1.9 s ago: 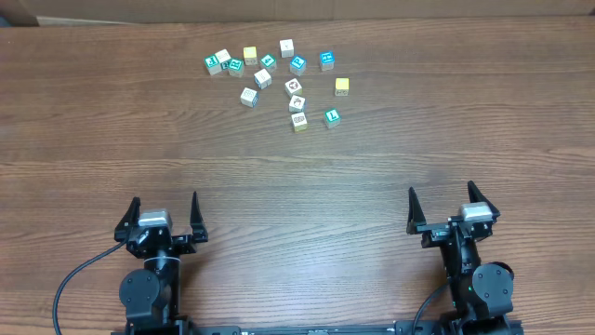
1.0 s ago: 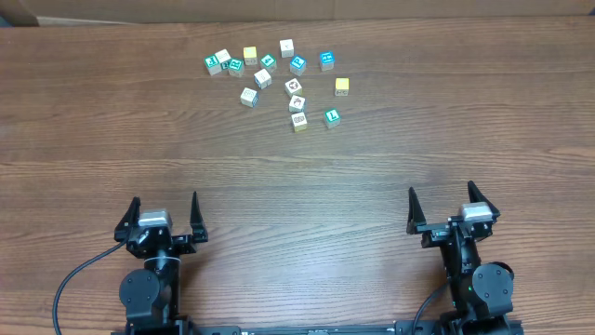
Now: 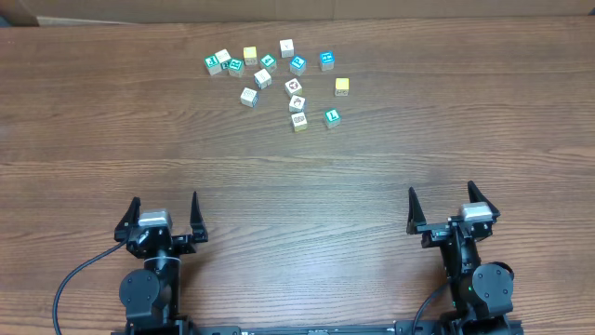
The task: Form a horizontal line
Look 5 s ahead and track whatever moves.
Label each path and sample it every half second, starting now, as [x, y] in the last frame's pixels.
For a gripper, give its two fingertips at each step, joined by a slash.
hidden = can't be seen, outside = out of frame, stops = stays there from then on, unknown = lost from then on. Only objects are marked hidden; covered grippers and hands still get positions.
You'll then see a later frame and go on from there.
robot's left gripper: [141, 199]/[192, 195] [141, 199]/[192, 195] [141, 199]/[192, 195] [141, 199]/[192, 195] [139, 197]/[191, 193] [124, 189]/[181, 185] [104, 189]/[170, 187] [106, 149]/[176, 156] [139, 115]/[196, 119] [174, 121]/[189, 120] [146, 128]/[169, 121]

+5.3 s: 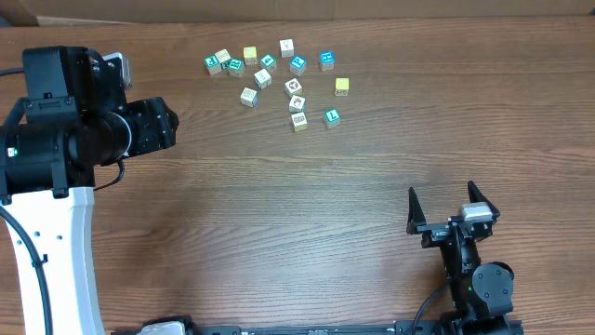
robot's left gripper: [137, 130]/[174, 119] [137, 131]/[173, 121] [141, 131]/[169, 123] [139, 131]/[171, 122] [141, 130]/[173, 120] [140, 130]/[175, 120] [139, 131]/[176, 120] [157, 124]/[157, 124] [161, 123]/[161, 123] [164, 123]/[164, 123] [177, 124]/[177, 124]

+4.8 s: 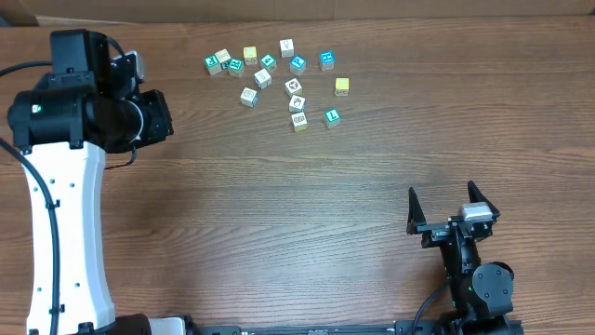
robot's left gripper: [169, 123]/[169, 123] [181, 124]/[181, 124] [180, 116]/[194, 111] [212, 98]/[242, 92] [227, 95]/[256, 91] [226, 92]/[255, 90] stops

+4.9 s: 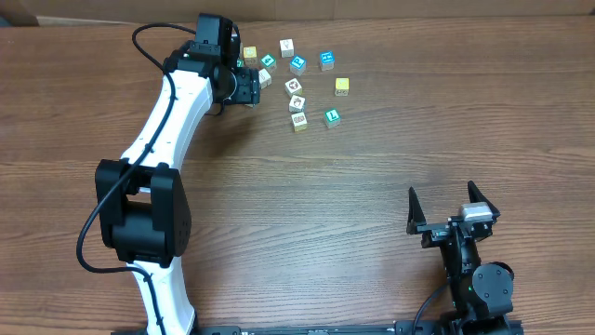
robot's left gripper: [224, 91]/[256, 89] [222, 92]/[257, 89] [218, 93]/[251, 91] [189, 43]/[227, 37] [191, 60]/[232, 54] [198, 63]/[244, 57] [223, 55]/[223, 55] [224, 67]/[229, 66] [225, 72]/[229, 71] [226, 73]/[229, 72] [235, 74]/[238, 74]

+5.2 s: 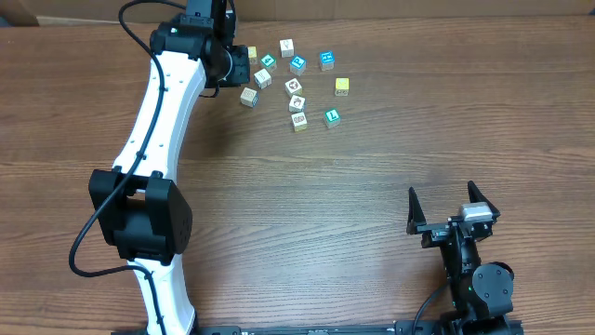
white letter block with blue side: [249, 97] [249, 97] [249, 97] [249, 97] [249, 97] [249, 97] [249, 98] [248, 98] [247, 97] [263, 115] [272, 140]
robot's left gripper: [235, 74]/[239, 74] [235, 74]/[239, 74] [235, 76]/[239, 75] [234, 68]/[242, 67] [240, 83]/[262, 83] [241, 84]/[262, 85] [244, 93]/[261, 95] [247, 92]/[258, 93] [245, 93]/[253, 94] [255, 104]/[264, 104] [272, 140]/[281, 139]

